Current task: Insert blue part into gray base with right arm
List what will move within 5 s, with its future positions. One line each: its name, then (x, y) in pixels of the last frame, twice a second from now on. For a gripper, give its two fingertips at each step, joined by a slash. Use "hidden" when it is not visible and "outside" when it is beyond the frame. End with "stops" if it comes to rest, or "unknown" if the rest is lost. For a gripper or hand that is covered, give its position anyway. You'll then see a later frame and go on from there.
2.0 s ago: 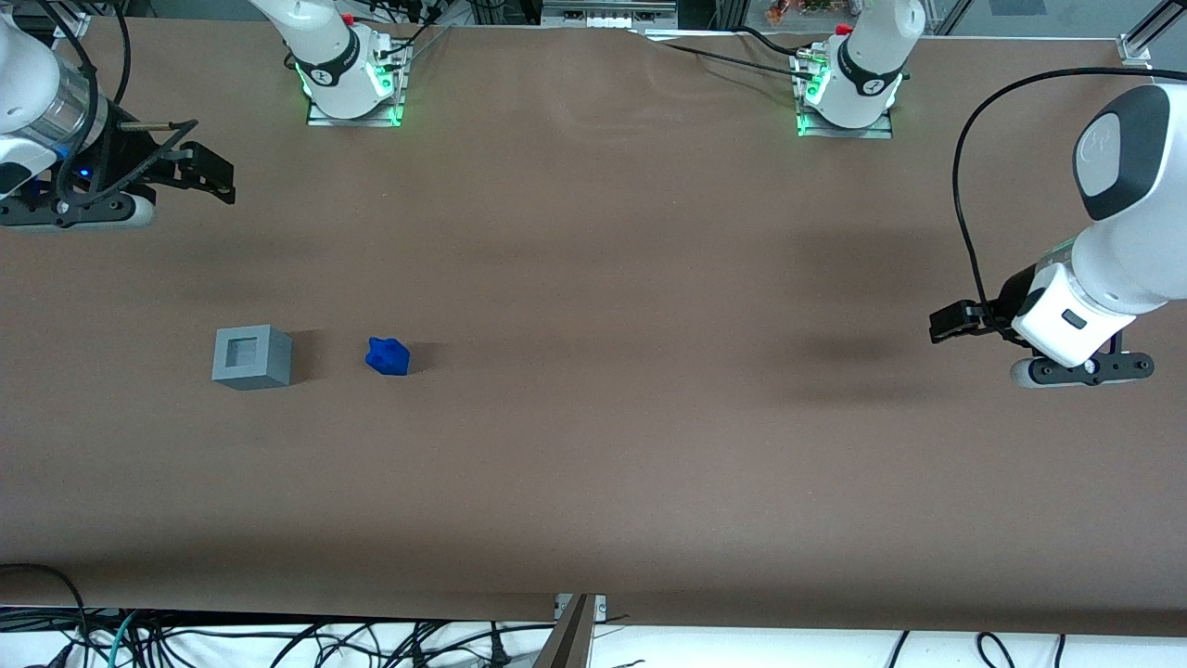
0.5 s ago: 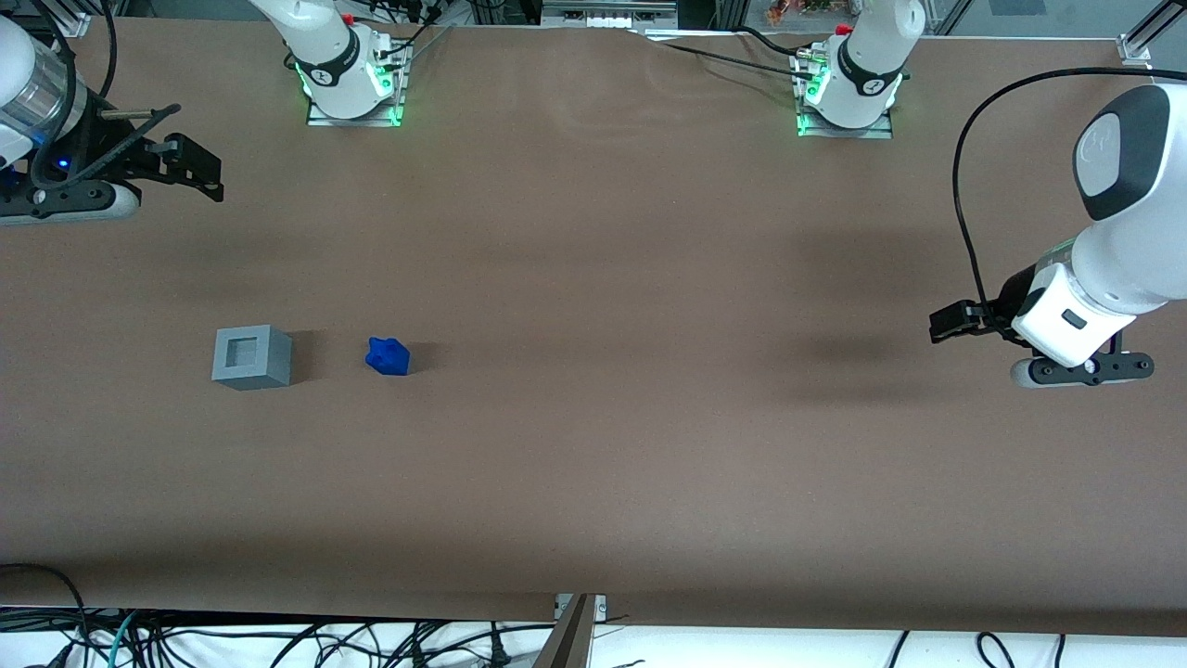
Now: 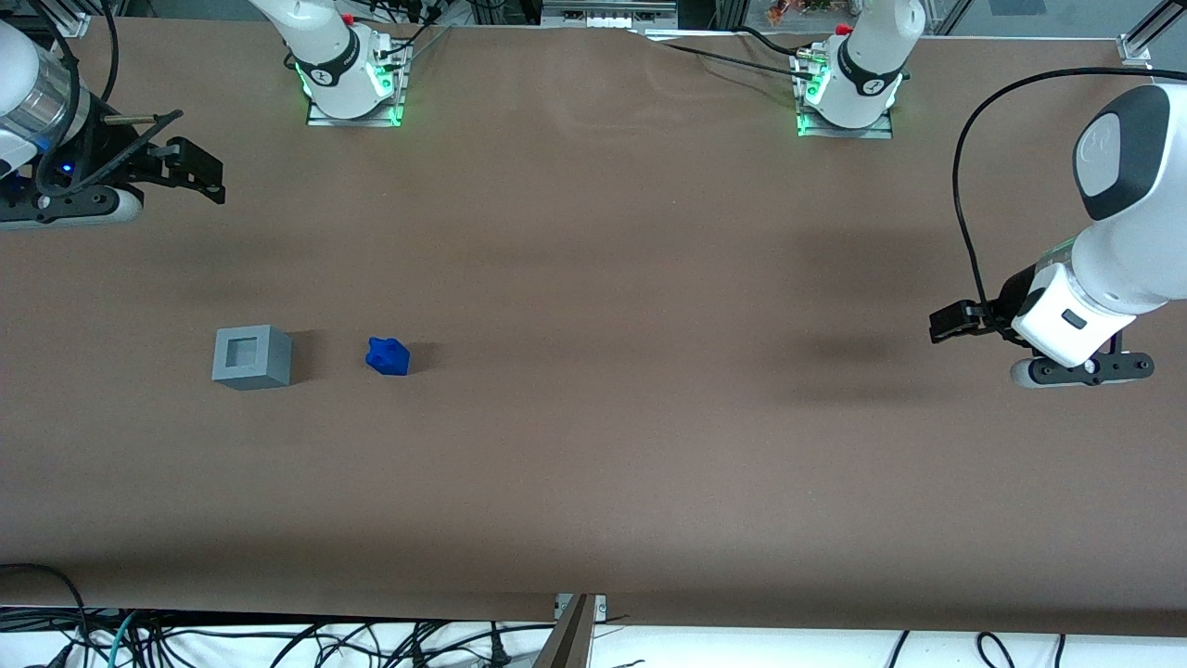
gripper: (145, 203)/(219, 197) (147, 205)/(220, 200) (159, 214)/(229, 209) (199, 249)/(263, 245) (272, 278)/(329, 278) (319, 302)/(372, 302) (340, 330)/(391, 329) (342, 342)/(392, 342) (353, 349)/(401, 349) (358, 355)/(405, 355) (361, 359)/(408, 358)

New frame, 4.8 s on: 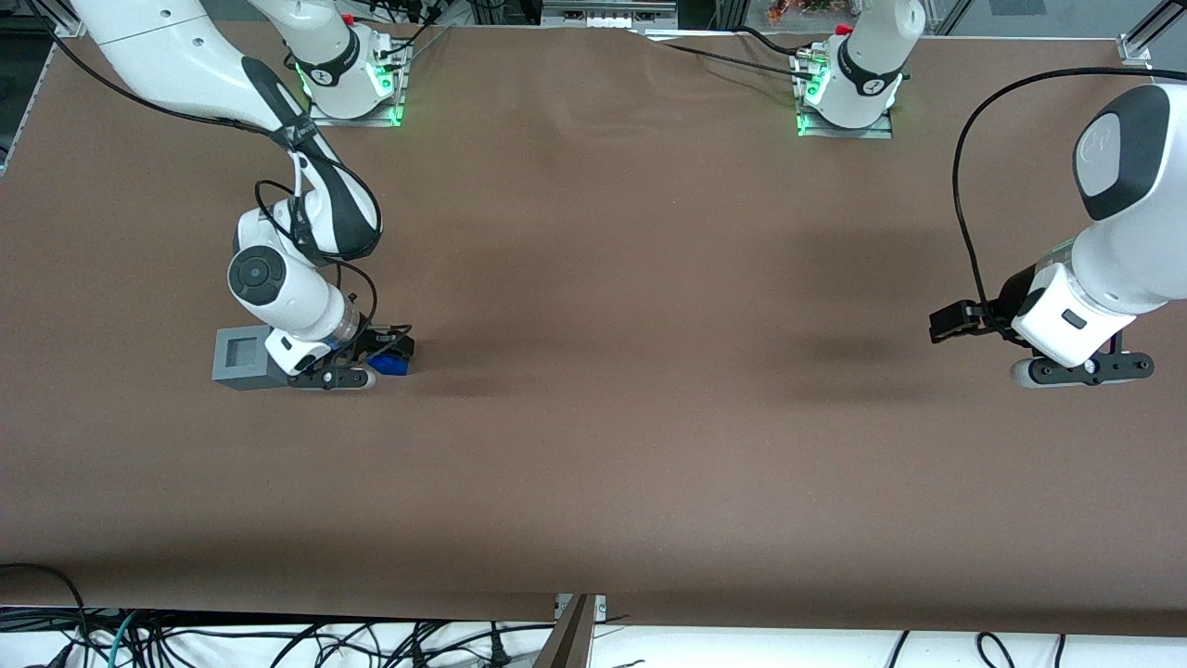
blue part: (388, 356) (388, 356) (388, 356) (380, 358) (325, 360) (263, 359) (226, 356) (216, 353) (220, 352) stops
gripper: (359, 358)/(406, 357) (364, 359)/(409, 358) (377, 360)/(402, 359) (371, 362)/(397, 361) (319, 356)/(348, 353) (245, 363)/(275, 358) (209, 357)/(239, 350) (202, 356)/(231, 351) (208, 353)/(237, 348) stops

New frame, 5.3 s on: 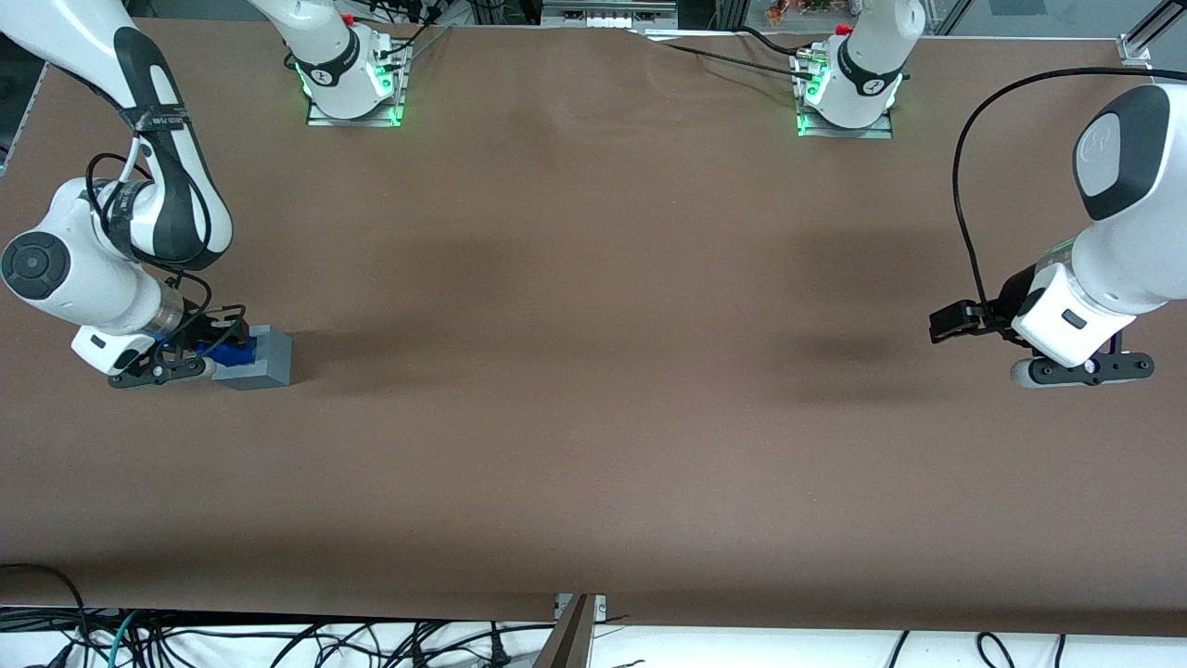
gripper: (215, 351)/(244, 346) (216, 352)/(244, 348) (219, 352)/(247, 348) (221, 353)/(249, 348) (217, 354)/(256, 349) (200, 356)/(254, 349) (171, 320)/(230, 311) (123, 232)/(193, 222) (77, 190)/(154, 180) (104, 206)/(177, 195) (109, 243)/(181, 231)

